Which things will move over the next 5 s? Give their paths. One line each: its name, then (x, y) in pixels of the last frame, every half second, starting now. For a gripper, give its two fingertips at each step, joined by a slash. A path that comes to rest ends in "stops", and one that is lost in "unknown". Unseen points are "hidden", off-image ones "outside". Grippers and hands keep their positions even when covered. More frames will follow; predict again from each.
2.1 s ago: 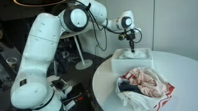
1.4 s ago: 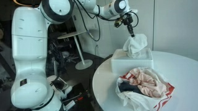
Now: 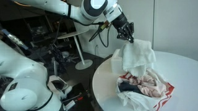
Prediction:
white towel: (137, 58) (137, 67) (138, 74) (141, 81) (143, 87) stops
pink garment: (148, 83) (148, 84) (149, 85) (149, 85) (150, 86) (153, 87) stops
dark navy garment: (129, 88) (129, 88) (129, 88) (129, 88) (129, 89) (130, 91) stops
gripper: (133, 42)/(134, 41) (132, 55)/(133, 55) (137, 68)/(137, 67) (138, 78)/(139, 78) (143, 90)/(144, 90) (143, 92)/(146, 91) (147, 80)/(156, 76) (145, 62)/(150, 55) (147, 68)/(150, 60) (150, 76)/(153, 67) (147, 74)/(150, 65)

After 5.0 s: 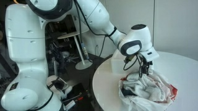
white towel: (143, 86) (143, 86) (143, 86) (143, 86) (143, 86) (143, 85) (141, 85) (138, 88) (136, 92) (135, 91) (135, 88)
white plastic bag with red stripes: (147, 91) (147, 91) (147, 91) (147, 91) (147, 91) (146, 90) (144, 88) (142, 87) (139, 86) stops
pink garment: (154, 87) (154, 87) (154, 87) (154, 87) (153, 87) (152, 84) (150, 81) (146, 81) (142, 80) (139, 79) (141, 78)
dark navy garment: (130, 92) (130, 92) (130, 92) (130, 92) (130, 92) (130, 92) (131, 94) (130, 98) (130, 102) (129, 101) (128, 99)
gripper: (147, 74)/(150, 65) (145, 75)/(148, 67) (149, 76)/(152, 67) (149, 78)/(152, 70) (150, 75)/(151, 72) (149, 72)/(149, 72) (149, 61)/(149, 61) (144, 60)/(144, 60) (130, 60)/(130, 60) (131, 64)/(131, 64) (136, 62)/(136, 62)

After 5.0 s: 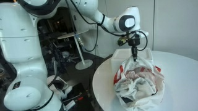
gripper: (136, 62)/(136, 62) (134, 63)/(134, 61) (124, 57)/(128, 53) (114, 63)/(121, 60) (112, 67)/(120, 64) (115, 75)/(124, 71) (114, 91)/(126, 89) (111, 102)/(124, 100) (121, 107)/(133, 104) (131, 110)/(143, 105) outside

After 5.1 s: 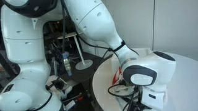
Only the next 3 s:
white towel: (134, 89) (134, 89) (133, 88) (132, 86) hidden (136, 84) (137, 89)
white plastic bag with red stripes: (140, 87) (139, 87) (138, 86) (138, 85) (136, 84) (134, 87) (132, 90)
gripper: outside outside outside (128, 106)/(128, 106) (115, 89)/(115, 89) (113, 76)/(113, 76) (114, 75)/(115, 75)

